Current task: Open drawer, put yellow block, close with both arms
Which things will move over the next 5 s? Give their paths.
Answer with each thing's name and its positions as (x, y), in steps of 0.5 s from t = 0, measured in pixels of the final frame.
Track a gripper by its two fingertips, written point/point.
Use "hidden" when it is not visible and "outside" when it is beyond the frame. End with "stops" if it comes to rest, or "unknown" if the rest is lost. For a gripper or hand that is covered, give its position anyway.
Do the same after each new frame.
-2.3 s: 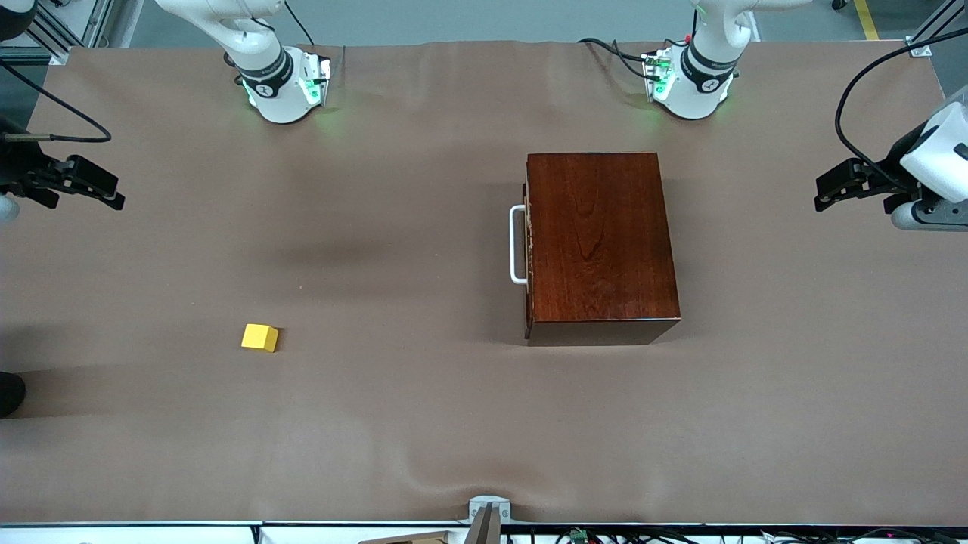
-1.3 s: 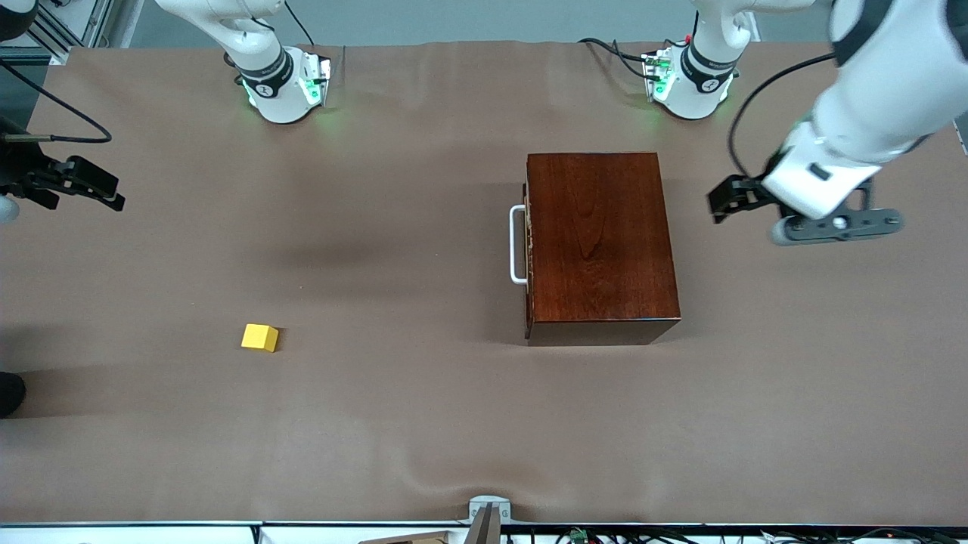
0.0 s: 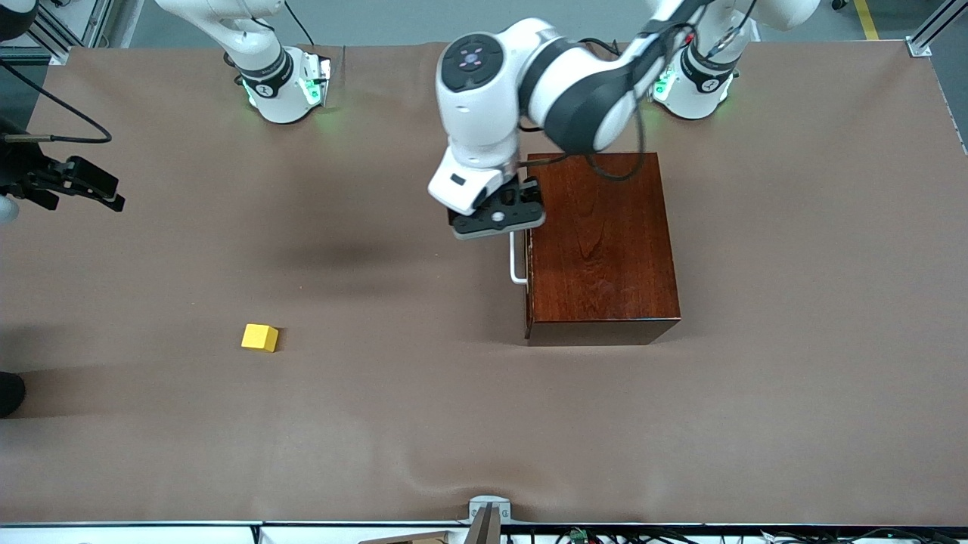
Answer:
robot's left gripper: (471, 230)/(521, 221) (454, 236)/(501, 229) (461, 241)/(506, 235) (469, 240)/(513, 236) (473, 244)/(516, 240) (477, 247)/(518, 242) (477, 248)/(518, 241) (476, 250)/(516, 242) (472, 256)/(513, 246) (469, 260)/(508, 248) (468, 263)/(507, 250)

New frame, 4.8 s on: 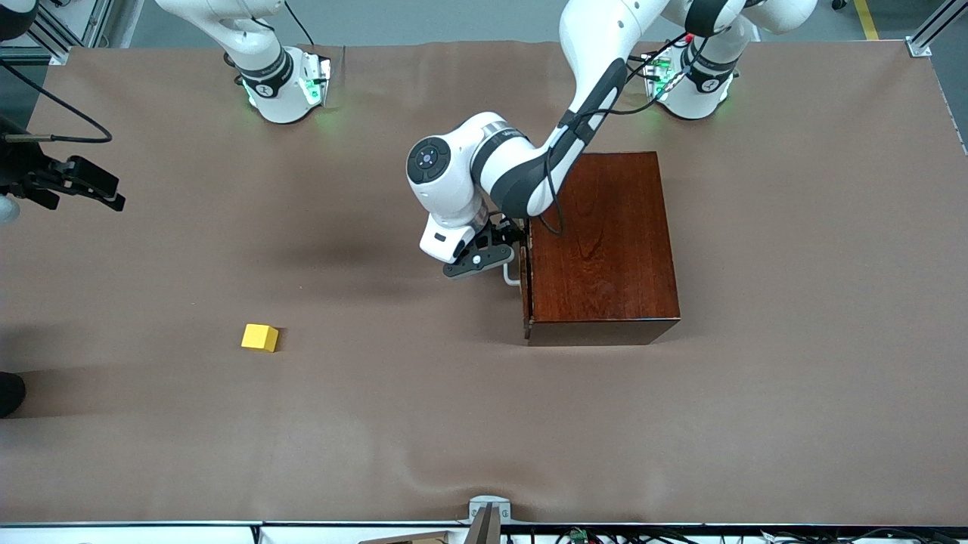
wooden drawer with white handle: (584, 249) (580, 249) (572, 249) (565, 249) (564, 249) (562, 249) (560, 249) (558, 249) (552, 249) (544, 249) (533, 249)
robot's left gripper: (468, 262)/(508, 249) (464, 264)/(504, 253) (460, 263)/(501, 255) (447, 263)/(488, 253) (447, 265)/(488, 253) (446, 262)/(486, 250) (445, 259)/(485, 248) (443, 257)/(484, 246) (436, 256)/(477, 246) (426, 254)/(468, 246) (412, 252)/(454, 247)

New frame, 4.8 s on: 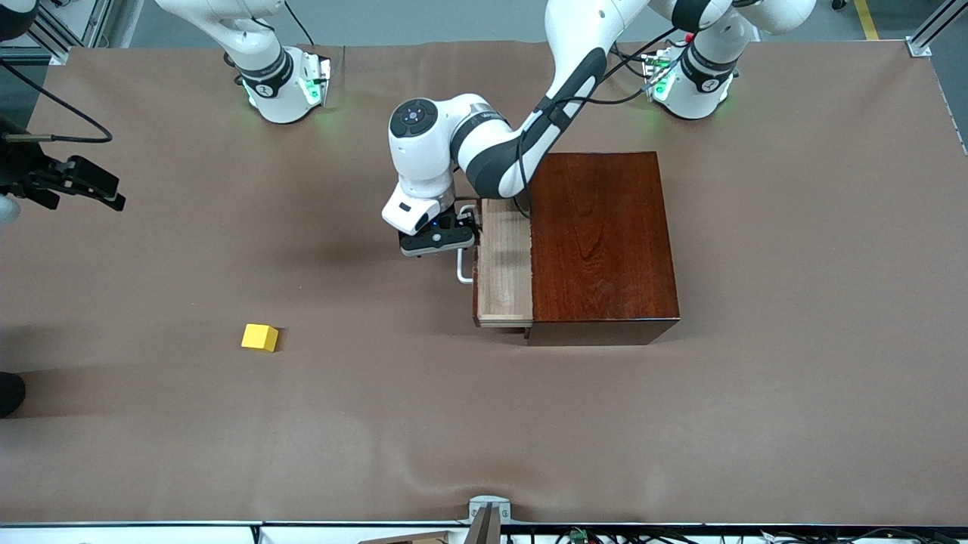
yellow block: (260, 337) (260, 337) (260, 337) (260, 337) (260, 337) (260, 337) (260, 337) (260, 337) (260, 337) (260, 338) (230, 308)
wooden drawer with white handle: (538, 249) (522, 249) (514, 249) (506, 249) stops
robot's left gripper: (420, 253)/(462, 246) (401, 252)/(443, 248) (387, 249)/(431, 246) (381, 241)/(426, 238) (381, 237)/(428, 234) (436, 261)/(487, 250) (540, 284)/(594, 269) (632, 297)/(685, 279) (694, 285)/(748, 271) (757, 262)/(814, 253) (802, 229)/(860, 226)
robot's right gripper: (59, 203)/(120, 205) (60, 203)/(121, 205) (60, 203)/(121, 205) (60, 204)/(120, 205) (59, 204)/(120, 206) (95, 234)/(154, 233) (169, 297)/(219, 294) (213, 329)/(256, 328) (231, 341)/(270, 342) (243, 343)/(269, 344) (227, 341)/(252, 341)

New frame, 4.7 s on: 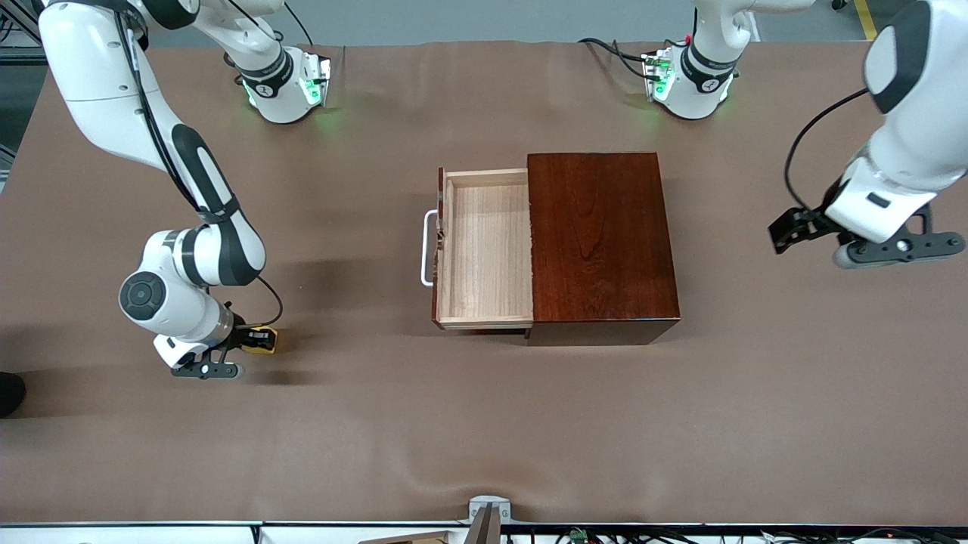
yellow block: (260, 338) (213, 290) (249, 250) (390, 221) (475, 247) (486, 273) (486, 284) stops
robot's left gripper: (780, 249)/(839, 243) (805, 226)/(862, 224) (797, 220)/(856, 222) (789, 218)/(848, 222) (785, 219)/(843, 223) (783, 220)/(842, 223) (775, 223)/(832, 223) (771, 224)/(829, 223) (761, 226)/(818, 222) (712, 236)/(766, 224) (634, 243)/(680, 219)
robot's right gripper: (244, 345)/(267, 346) (201, 320)/(228, 320) (205, 257)/(238, 259) (377, 221)/(409, 225) (458, 249)/(486, 253) (469, 275)/(495, 279) (472, 282)/(497, 286) (459, 276)/(504, 283) (389, 241)/(441, 248) (205, 239)/(264, 236) (87, 224)/(149, 217)

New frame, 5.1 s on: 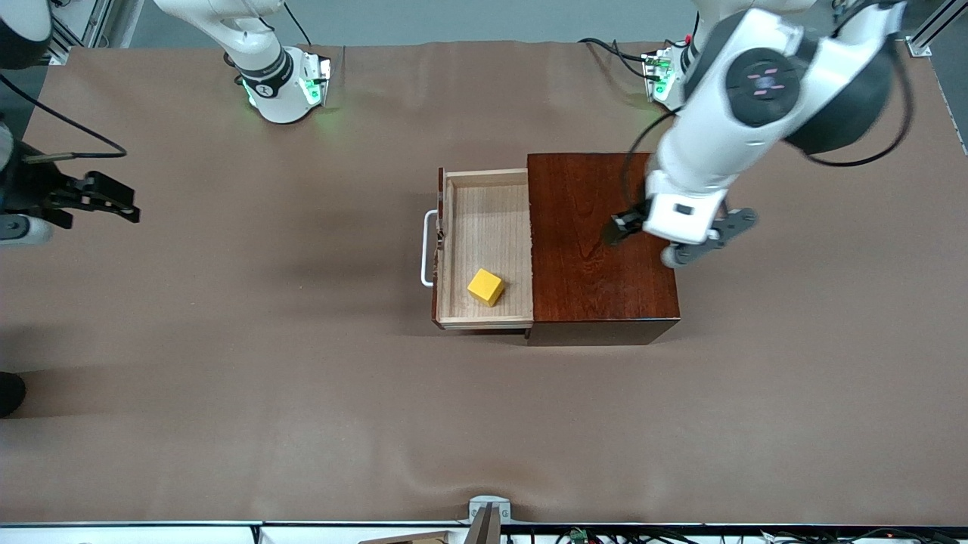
yellow block: (486, 287) (486, 287) (486, 287) (486, 287) (486, 287) (486, 287) (486, 287) (487, 287) (493, 287) (505, 287) (514, 287)
wooden drawer with white handle: (502, 249) (502, 249) (502, 249) (502, 249) (502, 249) (502, 249) (502, 249) (504, 249) (509, 249) (522, 249) (530, 249)
robot's left gripper: (612, 241)/(657, 216) (537, 243)/(574, 210) (471, 247)/(494, 209) (440, 254)/(450, 214) (418, 257)/(427, 218) (420, 260)/(424, 222) (421, 259)/(426, 221) (426, 261)/(430, 223) (435, 262)/(437, 223) (449, 265)/(449, 225) (457, 263)/(457, 223)
robot's right gripper: (73, 222)/(135, 217) (47, 220)/(111, 218) (47, 220)/(112, 218) (54, 218)/(117, 218) stops

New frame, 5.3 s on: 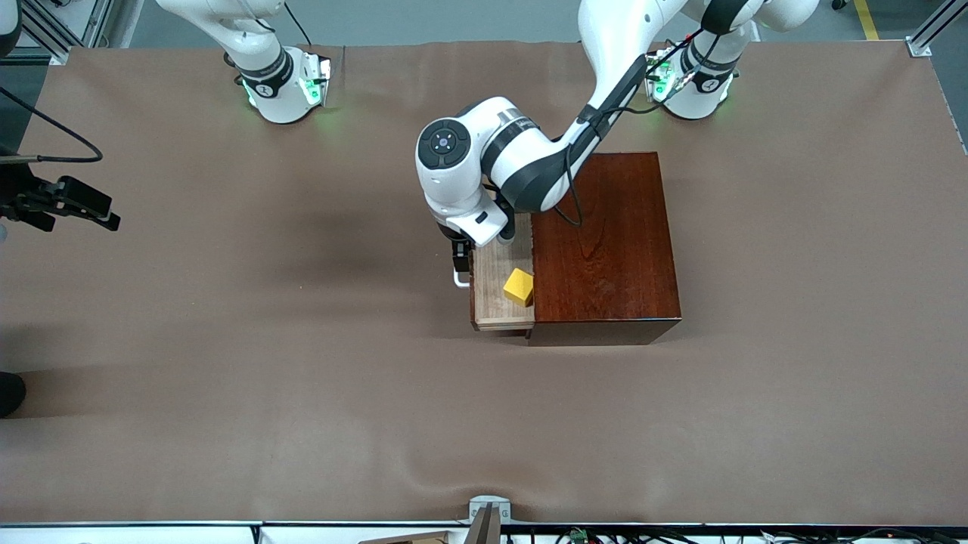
yellow block: (519, 287) (529, 287) (543, 287) hidden hidden hidden hidden hidden hidden hidden hidden
wooden drawer with white handle: (535, 249) (546, 249) (560, 249) (570, 249) (581, 249) (590, 249) stops
robot's left gripper: (464, 263)/(463, 222) (474, 263)/(473, 222) (488, 263)/(487, 222) (531, 269)/(527, 228) (530, 268)/(527, 228) (523, 265)/(521, 224) (555, 289)/(559, 246) (662, 339)/(669, 287) (740, 354)/(755, 302) (781, 315)/(813, 274) (795, 267)/(844, 244)

